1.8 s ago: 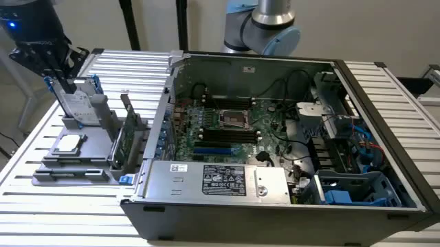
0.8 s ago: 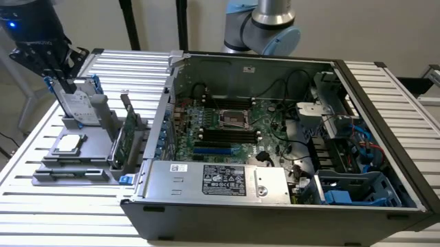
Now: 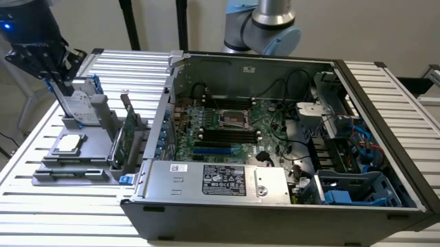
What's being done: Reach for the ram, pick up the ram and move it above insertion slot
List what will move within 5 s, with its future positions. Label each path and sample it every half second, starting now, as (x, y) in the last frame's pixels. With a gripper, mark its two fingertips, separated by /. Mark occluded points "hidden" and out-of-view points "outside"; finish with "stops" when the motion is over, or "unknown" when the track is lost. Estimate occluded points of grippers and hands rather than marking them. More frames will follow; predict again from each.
gripper: (73, 91)/(72, 91) (69, 95)/(69, 95) (67, 99)/(66, 99) (63, 105)/(63, 105) (59, 111)/(58, 111) (53, 116)/(53, 116) (49, 117)/(48, 117) stops

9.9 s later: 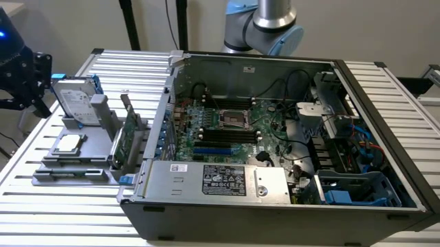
gripper: (49, 116)/(49, 116) (49, 116)/(49, 116) (49, 116)/(49, 116) (49, 116)/(49, 117) (49, 117)/(49, 117) (49, 117)/(49, 117) (49, 117)/(49, 117) (51, 114)/(48, 120) (53, 111)/(47, 125) (55, 111)/(47, 131) (56, 116)/(48, 136)

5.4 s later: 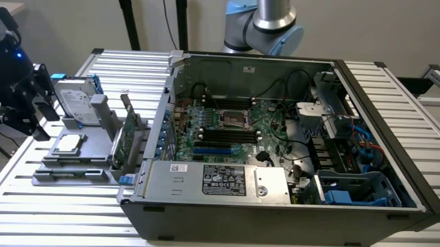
gripper: (56, 121)/(49, 140) (58, 125)/(50, 145) (59, 130)/(52, 150) (61, 134)/(54, 154) (63, 138)/(57, 158) (65, 142)/(59, 162) (67, 146)/(60, 166) (68, 149)/(62, 169) (69, 152)/(63, 172) (71, 155)/(65, 175) (72, 158)/(66, 177)

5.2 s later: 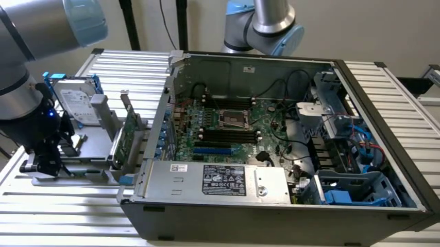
gripper: (73, 159)/(67, 178) (74, 161)/(68, 181) (75, 163)/(69, 183) (75, 165)/(70, 184) (75, 165)/(70, 184) (76, 166)/(70, 185) (75, 168)/(71, 184) (74, 173)/(73, 179) stops

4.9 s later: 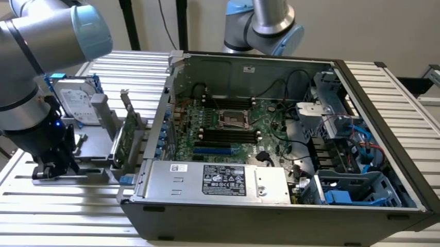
green RAM stick: (70, 172) (67, 167) (63, 162) (60, 156) (60, 150) (61, 142) (65, 134) (69, 126) (75, 120) (83, 116) (91, 112)
gripper: (73, 175)/(73, 176) (71, 171)/(71, 172) (67, 164)/(67, 166) (65, 158)/(65, 159) (65, 151)/(64, 152) (70, 143)/(70, 145) (77, 135)/(77, 137) (84, 127)/(84, 129) (93, 120)/(93, 121) (104, 115)/(103, 117) (114, 111)/(114, 113)

